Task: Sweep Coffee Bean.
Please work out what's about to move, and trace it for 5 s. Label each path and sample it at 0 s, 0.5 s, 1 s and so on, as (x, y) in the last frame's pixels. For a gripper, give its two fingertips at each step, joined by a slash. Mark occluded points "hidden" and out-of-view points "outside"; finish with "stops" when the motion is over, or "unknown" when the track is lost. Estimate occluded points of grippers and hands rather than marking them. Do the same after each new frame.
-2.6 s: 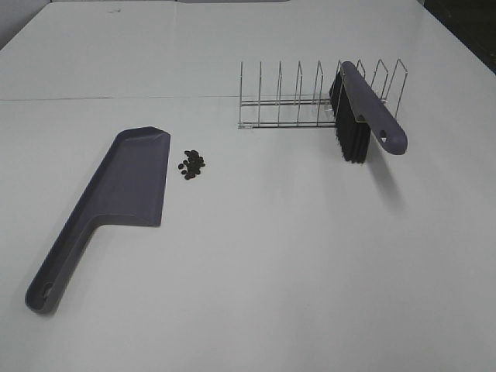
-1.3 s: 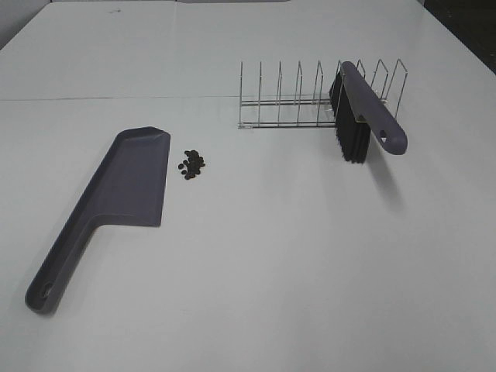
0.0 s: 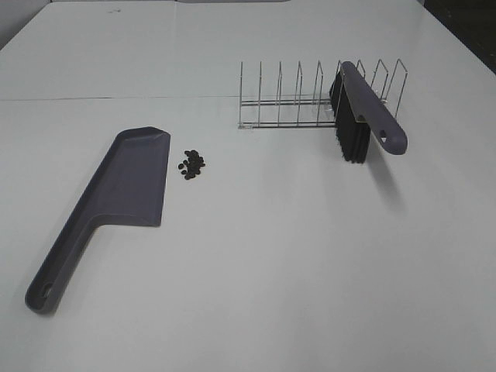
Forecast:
left gripper: outside outside outside outside outside outside outside (0, 170)/(57, 162) (26, 217)/(83, 213) (44, 236)/(91, 236) (56, 241)/(91, 243)

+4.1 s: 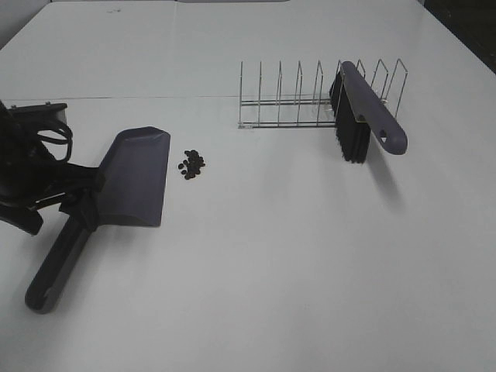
purple-gray dustpan: (111, 202) (112, 202) (114, 202) (112, 196) (111, 188) stops
left gripper: (35, 233)/(91, 230) (47, 237)/(91, 238) (59, 242)/(91, 245) (61, 238)/(89, 243) (59, 231)/(87, 236) stops
right gripper: outside outside outside outside outside outside outside (411, 33)/(477, 27) (391, 46)/(451, 42) (367, 64)/(419, 60) (345, 79)/(391, 76)

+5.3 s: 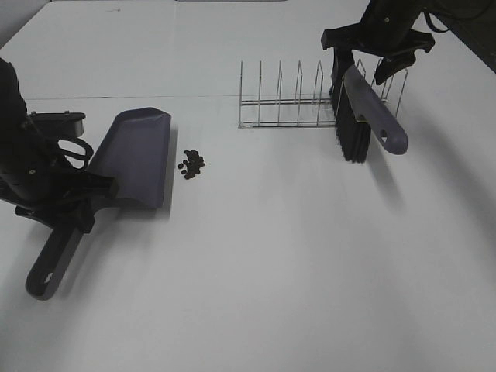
purple-gray dustpan: (112, 184) (112, 184) (112, 184) (112, 184) (114, 184) (124, 195) (121, 203) stops
purple-gray brush with black bristles: (363, 114) (363, 114) (359, 114) (368, 99) (378, 46) (323, 64) (301, 108) (278, 155) (248, 152) (216, 125) (253, 82)
pile of coffee beans: (191, 164) (191, 164) (191, 164) (191, 164) (191, 164) (191, 164) (191, 164) (191, 164) (168, 173) (132, 186) (115, 191)
left gripper: (60, 228)/(88, 232) (60, 227)/(88, 232) (60, 227)/(88, 232) (60, 227)/(88, 231) (62, 227)/(90, 232) (71, 237)/(99, 241) (70, 245)/(98, 250) stops
right gripper: (335, 84)/(378, 84) (331, 108)/(375, 103) (344, 113)/(365, 109) (351, 98)/(373, 94) (357, 47)/(382, 41) (300, 67)/(326, 61) (276, 111)/(301, 105) (253, 154)/(276, 149) (223, 150)/(246, 144) (191, 123)/(215, 117) (223, 81)/(249, 74)

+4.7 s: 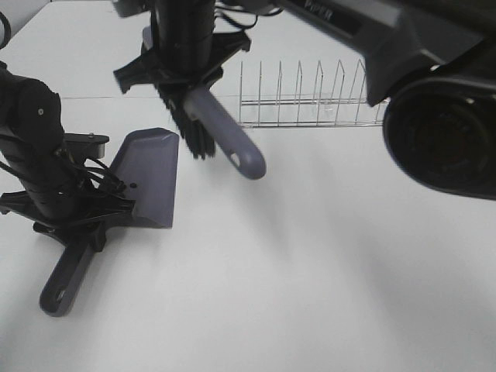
purple-gray brush with black bristles: (201, 112) (297, 56) (397, 63) (414, 97) (402, 138) (385, 120) (373, 112) (371, 114) (384, 129) (386, 137) (388, 144)
right gripper: (176, 110)/(201, 104) (264, 56)/(291, 48) (369, 67)/(395, 59) (387, 105)/(414, 96) (378, 142)/(402, 134) (364, 123)/(387, 115) (356, 113)/(377, 108) (351, 111)/(375, 107) (341, 104)/(392, 102) (350, 109)/(388, 104) (359, 115)/(384, 107)

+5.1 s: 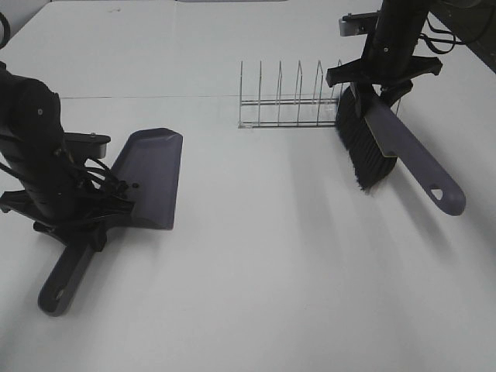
purple-gray brush with black bristles: (388, 145) (393, 129) (397, 114) (406, 123) (402, 152) (386, 143) (375, 133) (368, 127) (365, 123) (363, 118) (362, 112)
right gripper: (360, 115)/(384, 108) (366, 96)/(390, 89) (371, 77)/(396, 69) (378, 84)/(405, 76) (373, 119)/(400, 111) (359, 115)/(384, 107) (352, 105)/(375, 99) (348, 98)/(371, 93) (346, 91)/(370, 88) (345, 85)/(377, 83) (346, 71)/(391, 71)

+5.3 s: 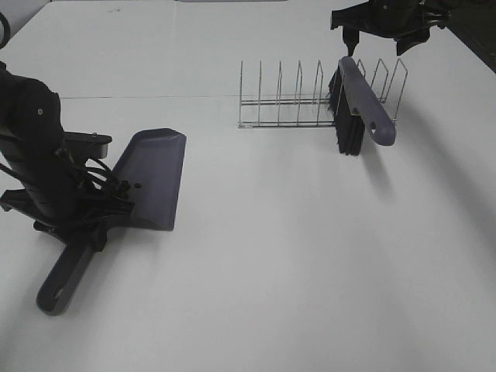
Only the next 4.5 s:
purple-gray dustpan: (125, 204) (147, 178) (168, 193) (173, 199) stops
pile of coffee beans: (120, 191) (139, 169) (158, 187) (161, 194) stops
left gripper: (71, 246)/(99, 251) (95, 222)/(123, 227) (118, 237)/(146, 241) (72, 196)/(122, 202) (0, 136)/(82, 144) outside outside outside outside outside
right gripper: (350, 55)/(399, 54) (358, 49)/(411, 47) (378, 23)/(435, 19) (428, 60)/(465, 56) (489, 120)/(494, 116) outside outside outside outside outside

